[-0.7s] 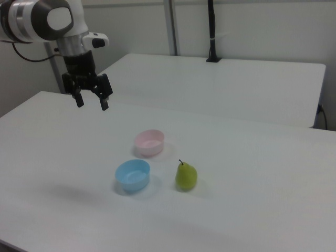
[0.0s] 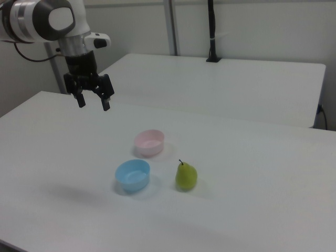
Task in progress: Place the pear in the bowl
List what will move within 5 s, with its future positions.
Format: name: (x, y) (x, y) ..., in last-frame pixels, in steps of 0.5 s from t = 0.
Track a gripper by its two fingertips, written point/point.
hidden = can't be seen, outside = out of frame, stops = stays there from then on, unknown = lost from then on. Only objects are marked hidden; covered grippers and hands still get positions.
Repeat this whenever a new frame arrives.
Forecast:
green pear: (186, 176) (186, 176) (186, 176) (186, 176) (187, 176) (187, 176) (184, 159) (176, 146) (162, 136) (149, 127) (147, 131)
gripper: (107, 110)/(84, 107) (130, 112)/(106, 109) (166, 133)/(140, 130) (190, 156)/(164, 153) (198, 172)/(173, 169) (198, 178)/(178, 175) (198, 170)/(180, 168) (182, 138)/(166, 136) (159, 128)/(144, 126) (156, 129)/(142, 127) (156, 135)/(142, 133)

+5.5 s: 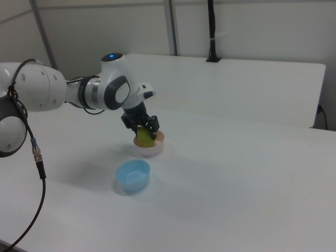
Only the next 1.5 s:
gripper: (154, 138)/(140, 136) (154, 126)/(136, 123) (142, 110)/(122, 107) (126, 100)/(105, 96)

